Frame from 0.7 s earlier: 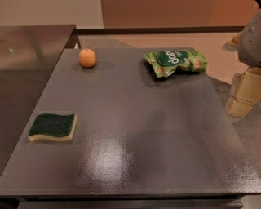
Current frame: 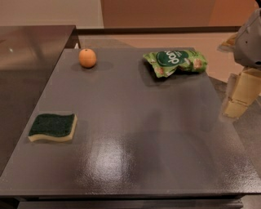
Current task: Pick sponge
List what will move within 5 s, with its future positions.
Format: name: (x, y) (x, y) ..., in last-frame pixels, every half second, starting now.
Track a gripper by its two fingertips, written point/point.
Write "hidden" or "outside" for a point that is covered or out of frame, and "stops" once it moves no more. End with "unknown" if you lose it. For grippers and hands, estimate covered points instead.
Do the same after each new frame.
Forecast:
green and yellow sponge: (53, 127) (53, 127) (53, 127) (53, 127) (53, 127) (53, 127) (53, 127) (52, 127) (50, 126) (51, 115) (56, 98)
robot gripper: (227, 119)/(219, 49) (193, 131)/(184, 57) (155, 147)/(148, 70) (116, 163)/(114, 84) (88, 167)/(93, 96) (69, 167)/(80, 105) (61, 162)/(73, 108) (56, 154)/(68, 112) (55, 140)/(63, 119) (58, 128)/(66, 108) (63, 111)/(70, 91)

